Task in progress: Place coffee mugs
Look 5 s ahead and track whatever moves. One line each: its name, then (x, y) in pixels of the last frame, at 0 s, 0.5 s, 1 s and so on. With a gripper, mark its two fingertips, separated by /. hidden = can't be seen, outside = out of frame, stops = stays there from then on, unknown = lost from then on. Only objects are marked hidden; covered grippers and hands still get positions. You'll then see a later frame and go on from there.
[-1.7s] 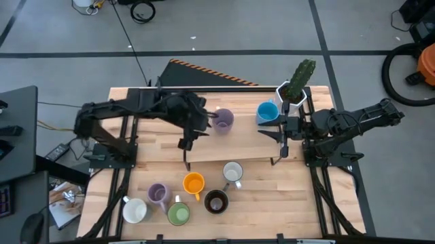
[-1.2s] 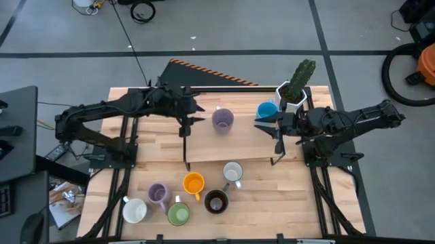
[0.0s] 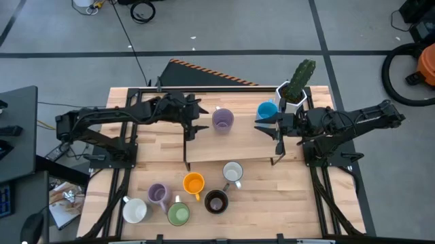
purple mug: (223, 121) (223, 121) (223, 121) (223, 121) (226, 121) (233, 119) (233, 119) (235, 119) (239, 118) stops
robot's left gripper: (209, 113)/(209, 126) (209, 112)/(210, 125) (209, 120)/(211, 132) (213, 120)/(215, 132) (217, 121)/(219, 133) (223, 118)/(225, 131) (224, 119)/(226, 132) (226, 118)/(228, 130) (229, 117)/(231, 130) (231, 115)/(233, 128) (232, 115)/(233, 127)
robot's right gripper: (254, 126)/(255, 122) (254, 127)/(254, 122) (254, 126)/(254, 122) (254, 127)/(254, 122) (254, 127)/(254, 123) (254, 127)/(254, 123) (252, 129)/(252, 124) (242, 124)/(243, 119) stops

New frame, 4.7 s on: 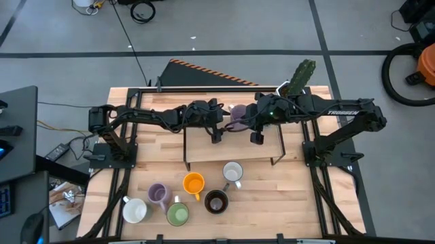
robot's left gripper: (231, 115)/(233, 127) (234, 115)/(235, 128) (230, 110)/(232, 123) (228, 101)/(231, 114) (227, 93)/(232, 106) (229, 92)/(233, 105) (224, 90)/(228, 103) (228, 91)/(232, 104) (229, 92)/(234, 104) (224, 87)/(228, 99) (207, 104)/(210, 117)

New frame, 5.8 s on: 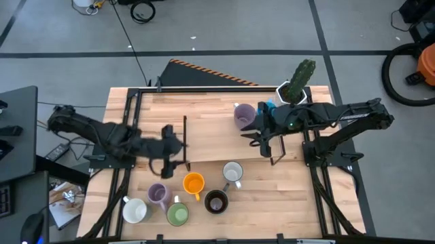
robot's left gripper: (189, 146)/(190, 161) (165, 183)/(165, 197) (152, 195)/(155, 206) (145, 190)/(151, 200) (130, 203)/(138, 212) (139, 226)/(146, 234) (138, 220)/(147, 232) (139, 221)/(148, 232) (144, 219)/(156, 227) (142, 218)/(154, 225) (141, 216)/(150, 223)
robot's right gripper: (241, 135)/(241, 131) (242, 145)/(241, 140) (241, 152)/(240, 148) (240, 150)/(240, 146) (241, 145)/(241, 140) stops

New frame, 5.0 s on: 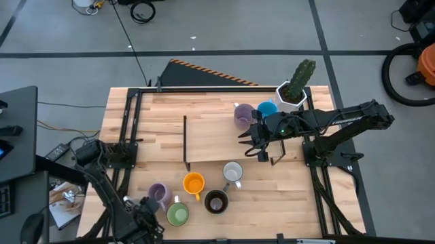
white and teal mug: (137, 211) (137, 211) (136, 212) hidden (137, 179) (156, 161) (165, 157) (170, 139) (176, 121) (198, 117) (213, 117)
robot's left gripper: (141, 216)/(150, 223) (140, 219)/(144, 222) (140, 221)/(141, 223) (136, 214)/(137, 216) (141, 189)/(142, 190) (152, 176)/(152, 177) (158, 169)/(157, 171) (156, 159)/(156, 160) (165, 130)/(166, 132) (194, 123)/(193, 124) (211, 120)/(211, 121)
robot's right gripper: (239, 143)/(238, 138) (239, 143)/(238, 138) (239, 143)/(238, 138) (239, 143)/(238, 138) (238, 142)/(238, 138) (238, 140)/(238, 136) (238, 138)/(237, 134) (237, 135)/(237, 131) (241, 138)/(241, 134) (253, 135)/(252, 130) (254, 138)/(253, 133)

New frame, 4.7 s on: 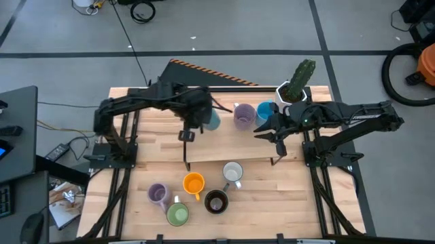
white and teal mug: (208, 117) (217, 117) (219, 117) (219, 118) (221, 119) stops
robot's left gripper: (202, 123)/(202, 124) (211, 122)/(211, 123) (212, 123)/(212, 124) (214, 122)/(213, 124) (219, 123)/(218, 127) (222, 119)/(220, 126) (220, 113)/(219, 121) (206, 110)/(205, 116) (204, 119)/(204, 125) (210, 115)/(211, 127) (213, 115)/(214, 126)

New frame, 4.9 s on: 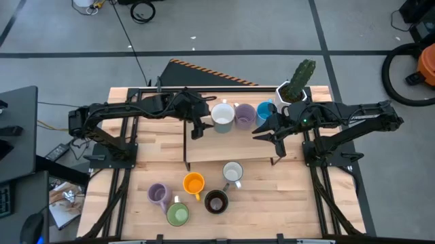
robot's left gripper: (213, 115)/(214, 126) (214, 114)/(215, 125) (205, 115)/(206, 127) (178, 167)/(176, 179) (166, 188)/(169, 201) (179, 220)/(184, 229) (191, 233)/(195, 240) (191, 242)/outside (183, 228)/(189, 235) (184, 226)/(191, 234) (179, 219)/(188, 228)

